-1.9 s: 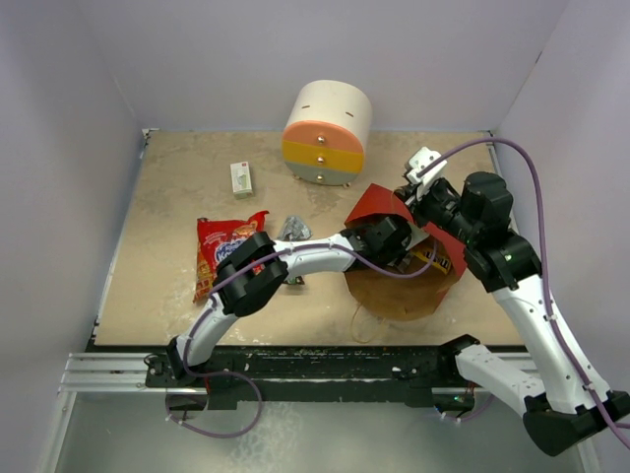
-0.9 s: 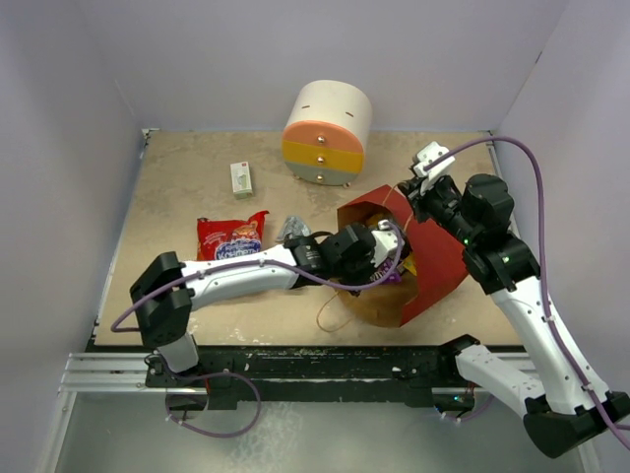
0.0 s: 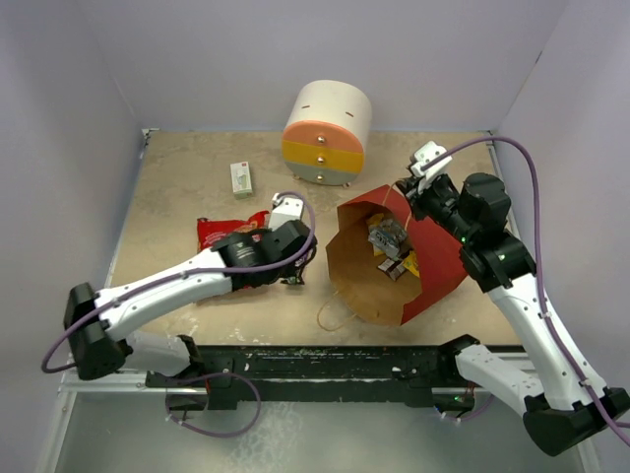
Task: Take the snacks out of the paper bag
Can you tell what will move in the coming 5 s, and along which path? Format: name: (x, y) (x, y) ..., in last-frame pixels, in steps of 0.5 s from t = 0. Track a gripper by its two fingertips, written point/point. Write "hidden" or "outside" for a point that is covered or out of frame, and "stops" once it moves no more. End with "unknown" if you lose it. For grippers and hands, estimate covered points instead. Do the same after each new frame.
red paper bag: (397, 256) (397, 256) (397, 256) (397, 256) (400, 263) (401, 270) (401, 271) (401, 269) (403, 264) stops
purple candy packet: (300, 253) hidden (281, 265) (281, 265) hidden (281, 265) (281, 265) (281, 265) hidden (281, 265) (281, 265)
dark brown candy packet: (393, 267) (393, 267) (393, 267) (393, 268) (393, 271) hidden hidden hidden hidden hidden (382, 286)
silver-blue snack pouch: (388, 236) (388, 236) (388, 236) (387, 238) (382, 246) (383, 253) (383, 253) (384, 252) (385, 246) (390, 244) hidden
yellow M&M's packet: (411, 262) (411, 262) (411, 263) (416, 267) hidden (417, 275) hidden (425, 277) (431, 267) stops
robot's left gripper: (282, 260)/(286, 260) (276, 260)/(279, 261) (273, 270)/(298, 271) (287, 252)/(318, 252) (344, 268)/(361, 286) (381, 298)/(385, 305) (397, 280)/(409, 296) (394, 269)/(407, 282) (405, 264)/(408, 268) (389, 276)/(392, 279) (368, 289)/(371, 292)
robot's right gripper: (398, 180)/(398, 180) (401, 184)/(401, 184) (408, 187)/(408, 187) (407, 196)/(407, 196) (394, 221)/(394, 221) (399, 212)/(399, 212) (401, 209)/(401, 209) (400, 210)/(400, 210) (414, 201)/(414, 201) (416, 190)/(416, 190) (417, 189)/(417, 189)

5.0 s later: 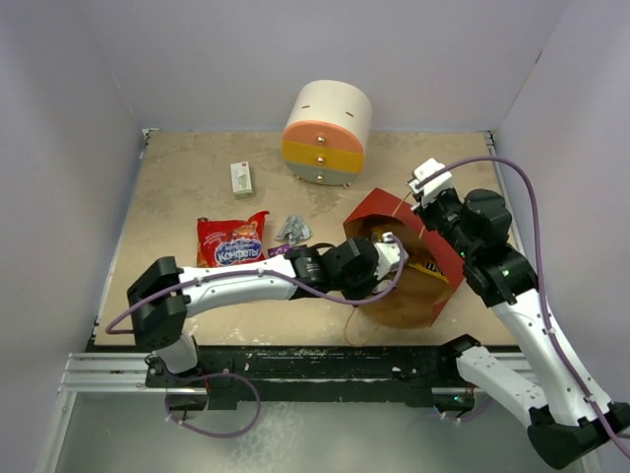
dark brown candy packet: (382, 286) (355, 291) (308, 278) hidden (298, 268) stops
robot's left gripper: (367, 290)/(369, 293) (341, 297)/(344, 301) (281, 273)/(285, 274) (286, 253)/(290, 254) (295, 261)/(299, 261) (284, 260)/(305, 260) (307, 260)/(329, 269) (371, 272)/(384, 290) (384, 268)/(395, 290) (388, 253)/(392, 261) (393, 263)/(393, 263)
robot's right gripper: (417, 189)/(417, 189) (415, 191)/(415, 191) (407, 192)/(407, 192) (414, 191)/(414, 191) (413, 193)/(413, 193) (413, 193)/(413, 193) (406, 192)/(406, 192) stops

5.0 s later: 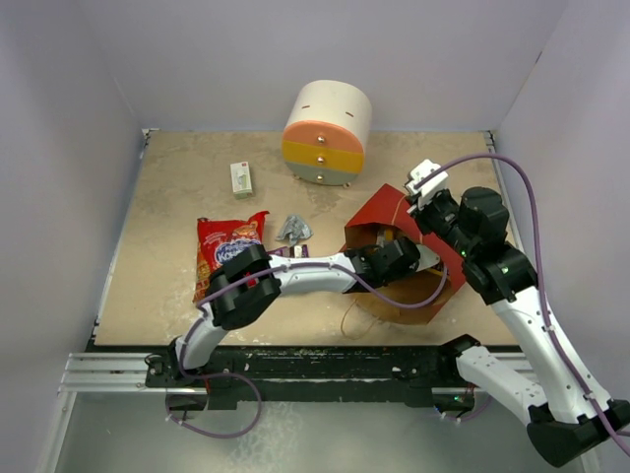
silver-blue snack pouch: hidden (390, 290) (357, 280) (315, 261) (300, 231) hidden hidden hidden (280, 205) stops
yellow M&M's packet: (429, 266) (426, 263) (426, 263) (426, 263) (426, 263) (426, 263) (426, 263) (423, 261) (418, 258) hidden hidden
robot's left gripper: (392, 264)/(392, 264) (372, 285)/(372, 285) (342, 275)/(342, 275) (288, 271)/(288, 271) (276, 226)/(276, 226) (283, 222)/(283, 222) (277, 239)/(287, 241) (290, 246)/(309, 250) (360, 266)/(371, 277) (378, 274)/(382, 279) (379, 236)/(398, 251)

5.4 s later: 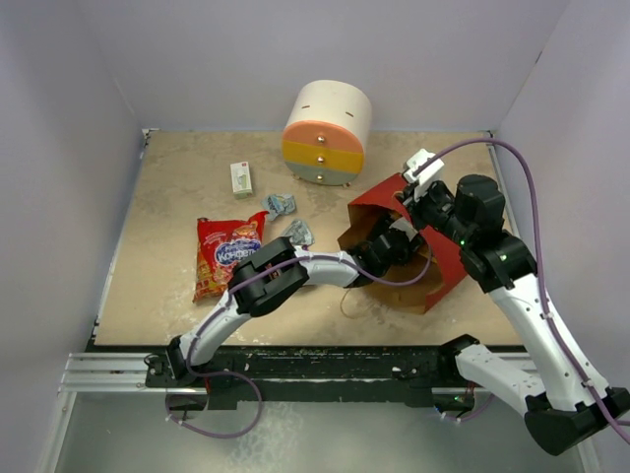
red paper bag: (403, 245) (388, 253) (372, 263) (374, 258) (384, 250) (408, 233) (416, 233) (412, 240) stops
yellow snack bar: hidden hidden (375, 270) (382, 267) (383, 267) (399, 240) hidden hidden (415, 230) hidden hidden
yellow M&M's packet: hidden hidden (376, 300) (380, 294) (379, 286) (415, 259) hidden hidden hidden hidden hidden
robot's left gripper: (386, 228)/(406, 242) (385, 238)/(388, 241) (368, 264)/(371, 267) (369, 277)/(371, 280) (376, 265)/(379, 267) (373, 234)/(375, 236) (362, 223)/(365, 225) (370, 257)/(386, 274) (393, 271)/(402, 283) (400, 227)/(420, 247) (410, 230)/(418, 239)
robot's right gripper: (398, 193)/(398, 193) (401, 195)/(401, 195) (397, 191)/(397, 191) (412, 169)/(412, 169) (420, 174)/(420, 174) (438, 151)/(438, 151) (419, 178)/(419, 178) (405, 206)/(405, 206) (405, 196)/(405, 196) stops

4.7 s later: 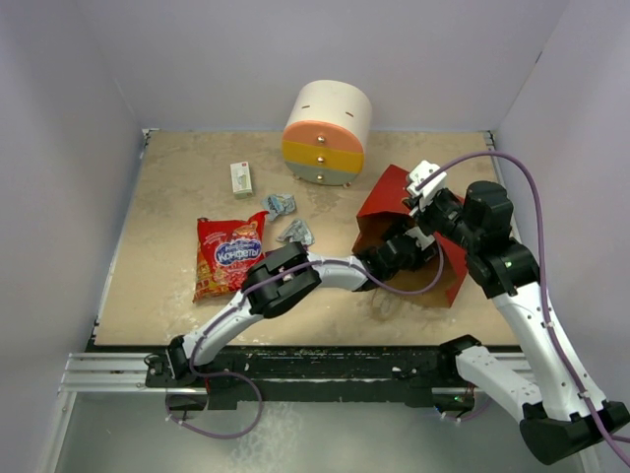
yellow snack bar: hidden hidden hidden (364, 277) hidden hidden hidden (277, 264) stops
robot's left gripper: (403, 229)/(422, 248) (411, 234)/(414, 237) (399, 260)/(402, 264) (356, 288)/(359, 292) (284, 246)/(289, 248) (278, 250)/(283, 252) (280, 272)/(285, 274) (267, 260)/(295, 271) (346, 272)/(360, 288) (401, 266)/(407, 275) (412, 244)/(422, 258)
robot's right gripper: (405, 199)/(405, 199) (404, 199)/(404, 199) (411, 189)/(411, 189) (409, 182)/(409, 182) (409, 185)/(409, 185) (407, 190)/(407, 190) (405, 191)/(405, 191) (405, 190)/(405, 190) (400, 191)/(400, 191) stops

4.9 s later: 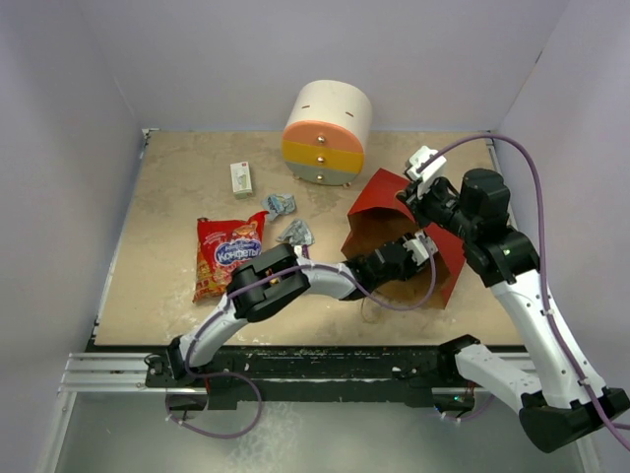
red paper bag: (404, 241) (405, 241) (404, 241) (406, 243) (408, 239) (408, 235) (407, 238) (406, 238) (370, 239) (376, 221) (408, 204)
yellow M&M's packet: hidden hidden hidden (413, 263) (382, 265) (337, 254) (293, 252) (291, 244) (290, 242) (287, 230) (288, 230)
silver snack pouch: (295, 233) (295, 233) (295, 233) (295, 233) (295, 233) (295, 233) hidden (295, 233) (296, 228) (303, 219) (315, 216)
robot's left gripper: (413, 248)/(421, 260) (415, 229)/(428, 247) (426, 236)/(427, 238) (405, 253)/(405, 253) (371, 266)/(371, 266) (287, 250)/(287, 250) (268, 267)/(269, 267) (251, 266)/(281, 264) (238, 249)/(275, 246) (221, 241)/(261, 235) (232, 230)/(272, 230)
robot's right gripper: (398, 193)/(398, 193) (398, 196)/(398, 196) (397, 197)/(397, 197) (402, 189)/(402, 189) (412, 182)/(412, 182) (412, 183)/(412, 183) (409, 186)/(409, 186) (406, 185)/(406, 185) (428, 152)/(428, 152) (470, 176)/(470, 176) (480, 188)/(480, 188)

